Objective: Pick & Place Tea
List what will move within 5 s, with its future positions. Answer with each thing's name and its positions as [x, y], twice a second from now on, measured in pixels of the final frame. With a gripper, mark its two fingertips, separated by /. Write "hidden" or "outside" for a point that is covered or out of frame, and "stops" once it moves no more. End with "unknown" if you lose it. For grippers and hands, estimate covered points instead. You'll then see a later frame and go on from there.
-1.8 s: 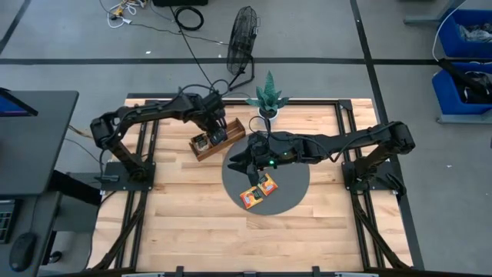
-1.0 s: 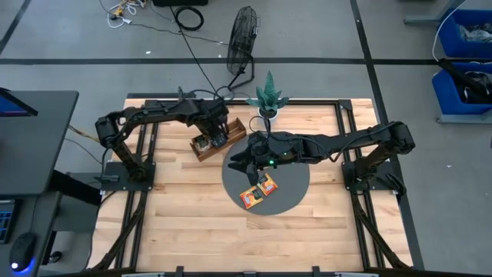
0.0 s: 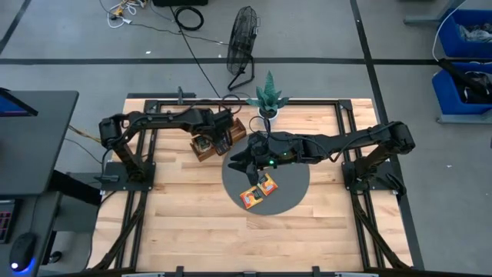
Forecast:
dark tea packet: hidden hidden hidden [264, 138] [264, 138] [263, 139] [262, 139] [261, 140] [256, 138] [250, 122] [247, 121]
robot's left gripper: [219, 137]/[219, 137] [216, 133]/[219, 139] [211, 125]/[218, 135] [213, 127]/[221, 136] [216, 138]/[223, 147] [216, 138]/[223, 147] [216, 138]/[224, 147] [215, 138]/[223, 147] [214, 134]/[222, 143] [227, 120]/[234, 128] [236, 117]/[242, 122]
robot's right gripper: [228, 166]/[231, 159] [228, 166]/[231, 159] [234, 168]/[237, 161] [263, 145]/[270, 142] [264, 137]/[275, 137] [264, 138]/[273, 138] [264, 139]/[271, 139] [269, 139]/[269, 139] [262, 140]/[262, 140] [253, 121]/[253, 121] [252, 123]/[252, 123]

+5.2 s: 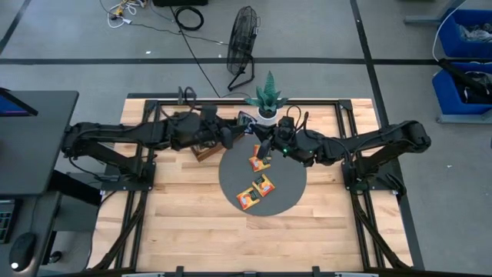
dark tea packet: [246, 122] [244, 126] [234, 128] [223, 138] hidden hidden hidden hidden hidden hidden hidden
robot's left gripper: [240, 121]/[247, 125] [243, 123]/[245, 124] [234, 126]/[234, 126] [227, 138]/[227, 138] [226, 135]/[226, 135] [226, 135]/[226, 135] [233, 133]/[233, 133] [219, 136]/[219, 136] [219, 132]/[219, 133] [219, 134]/[219, 135] [220, 137]/[220, 137]
robot's right gripper: [251, 125]/[251, 125] [249, 128]/[249, 128] [256, 133]/[259, 129] [261, 137]/[264, 132] [261, 141]/[265, 136] stops

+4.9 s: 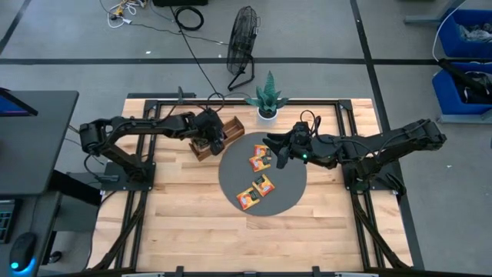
robot's left gripper: [220, 136]/[220, 137] [219, 137]/[219, 137] [217, 135]/[220, 140] [216, 135]/[222, 145] [211, 126]/[217, 135] [211, 137]/[216, 147] [209, 145]/[214, 155] stops
robot's right gripper: [263, 140]/[267, 135] [263, 140]/[267, 136] [263, 140]/[267, 135] [263, 140]/[267, 136] [264, 150]/[268, 144] [256, 191]/[257, 178] [254, 202]/[251, 188] [254, 203]/[250, 191] [253, 198]/[253, 197] [255, 203]/[251, 192] [257, 202]/[254, 192]

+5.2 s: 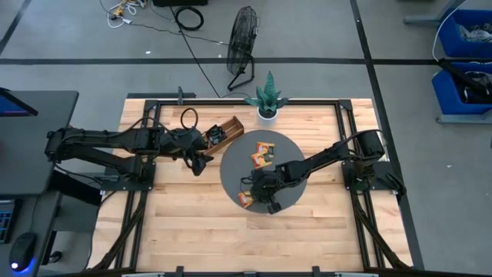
orange tea packet: [248, 197] [243, 193] [224, 181] [222, 180] [221, 179] [219, 178] [223, 171] [226, 157] [226, 142] [226, 128] [225, 120]
robot's left gripper: [208, 148]/[213, 158] [217, 158]/[221, 165] [220, 166]/[223, 167] [218, 173]/[221, 174] [217, 175]/[220, 176] [218, 176]/[219, 176] [220, 172]/[220, 172] [227, 153]/[227, 153] [224, 134]/[224, 134] [223, 129]/[223, 129] [218, 121]/[218, 121]
robot's right gripper: [257, 199]/[256, 196] [251, 192]/[251, 192] [232, 179]/[232, 179] [228, 177]/[228, 177] [228, 176]/[228, 176] [228, 174]/[228, 174] [228, 170]/[228, 168] [245, 153]/[247, 140] [242, 139]/[244, 127] [244, 133]/[246, 121] [240, 126]/[242, 114]

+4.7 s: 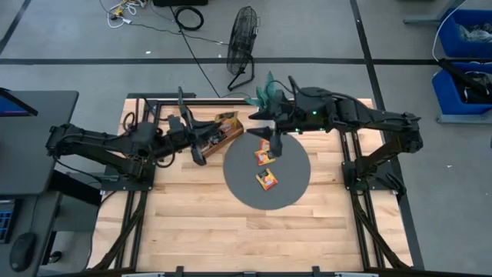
orange tea packet: [226, 122] [224, 119] [228, 122] [229, 125] [235, 134] [236, 134] [236, 134] [233, 128] [227, 117] [225, 118] [224, 120]
robot's left gripper: [221, 123]/[221, 123] [219, 121]/[219, 122] [223, 124]/[223, 124] [221, 121]/[221, 125] [214, 115]/[216, 123] [229, 123]/[230, 135] [234, 130]/[234, 137] [234, 126]/[234, 126] [227, 107]/[227, 107] [223, 107]/[223, 107] [224, 116]/[224, 116]
robot's right gripper: [247, 130]/[249, 118] [236, 124]/[237, 112] [231, 128]/[231, 121] [233, 128]/[233, 128] [241, 138]/[241, 138] [240, 139]/[240, 139] [242, 140]/[242, 140] [246, 146]/[246, 140] [245, 161]/[246, 153] [243, 159]/[243, 159] [240, 150]/[240, 150]

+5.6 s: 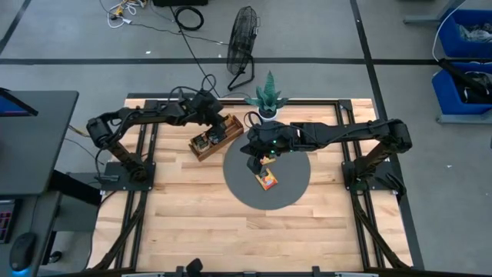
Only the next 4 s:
robot's left gripper: [225, 120]/[225, 120] [225, 120]/[226, 121] [224, 118]/[228, 123] [221, 115]/[227, 121] [220, 94]/[227, 101] [216, 96]/[223, 103] [219, 99]/[225, 107] stops
robot's right gripper: [240, 150]/[240, 150] [240, 150]/[240, 150] [240, 150]/[240, 150] [242, 151]/[242, 151] [265, 163]/[267, 158] [265, 178]/[268, 165] [267, 183]/[270, 170] [267, 186]/[270, 173] [269, 187]/[271, 180]

